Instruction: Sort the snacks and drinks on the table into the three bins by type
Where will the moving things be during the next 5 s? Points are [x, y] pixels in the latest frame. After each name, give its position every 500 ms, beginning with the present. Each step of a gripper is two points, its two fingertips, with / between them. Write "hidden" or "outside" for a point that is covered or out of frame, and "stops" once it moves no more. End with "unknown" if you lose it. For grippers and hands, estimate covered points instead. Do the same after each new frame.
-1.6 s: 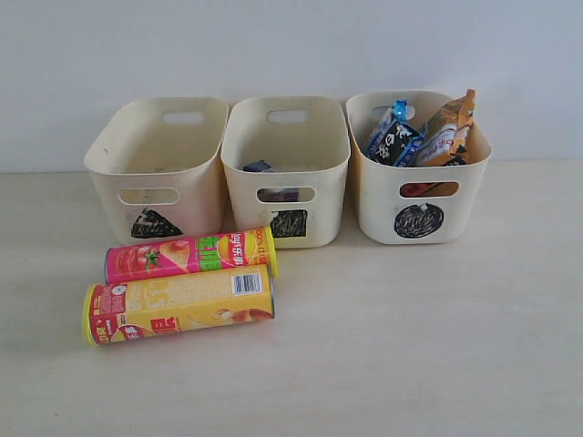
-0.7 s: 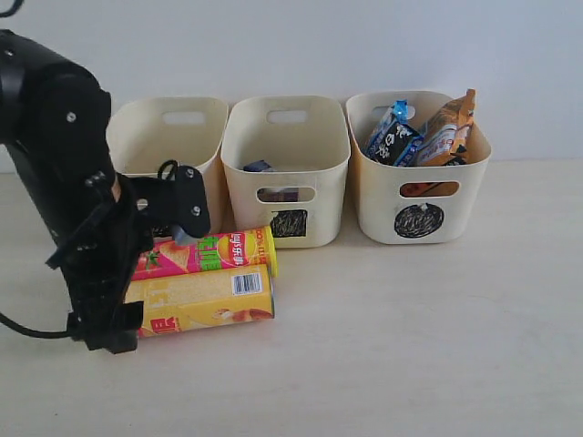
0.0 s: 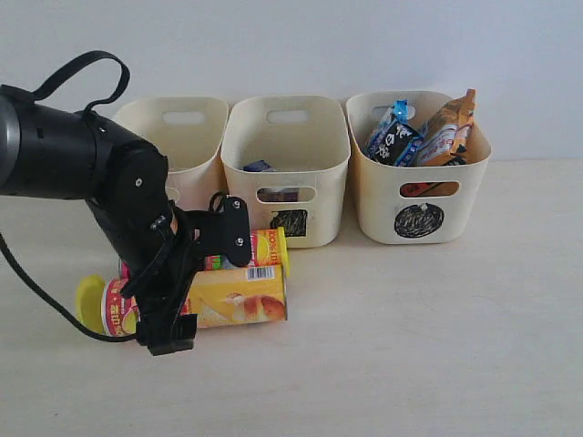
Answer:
yellow chips can: [194, 300] [181, 276] [167, 252] [154, 218] [143, 145] [132, 71] [144, 100] [163, 155] [177, 181] [171, 180] [169, 179]
yellow plastic lid: [91, 306] [88, 311] [85, 316] [82, 320] stops
robot's left gripper: [185, 276]/[183, 346] [200, 289]/[200, 345] [189, 278]/[188, 332] [156, 189]/[165, 247] [114, 71]/[165, 102] [104, 62]/[156, 70] [132, 82]/[177, 84] [138, 110]/[186, 112] [128, 94]/[159, 97] [144, 126]/[146, 128] [187, 207]/[187, 210]

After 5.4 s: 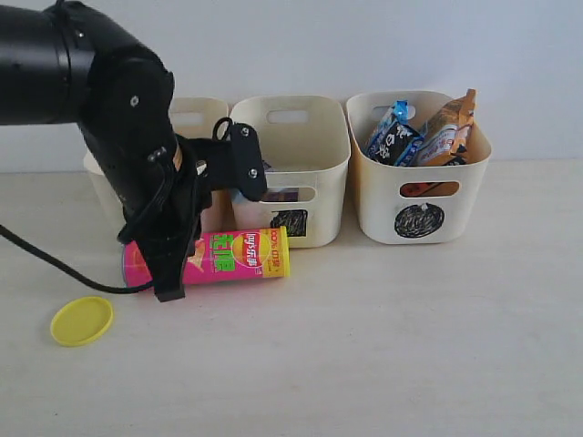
pink chips can: [206, 259] [206, 259] [206, 259] [206, 259] [208, 267] [206, 252] [196, 194] [165, 118] [134, 42] [155, 101] [175, 152]
robot's left gripper: [186, 246]/[186, 250] [196, 262]/[196, 281] [222, 236]/[219, 299] [218, 225]/[222, 283] [232, 241]/[235, 293] [224, 229]/[226, 280] [205, 166]/[218, 220] [183, 101]/[204, 161] [95, 6]/[151, 25] [132, 99]/[178, 103] [109, 82]/[163, 86]

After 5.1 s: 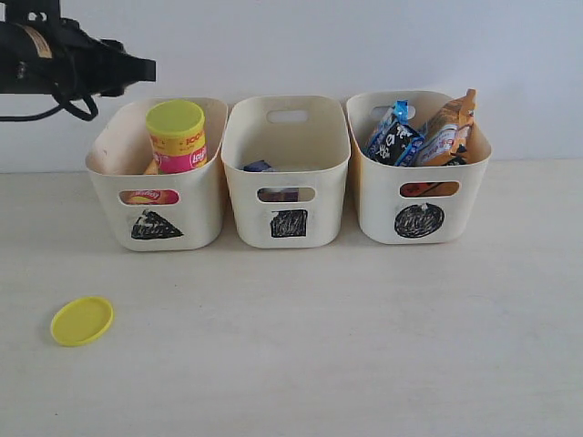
robot's left gripper: [105, 72]/[142, 75] [61, 79]/[66, 79] outside stops

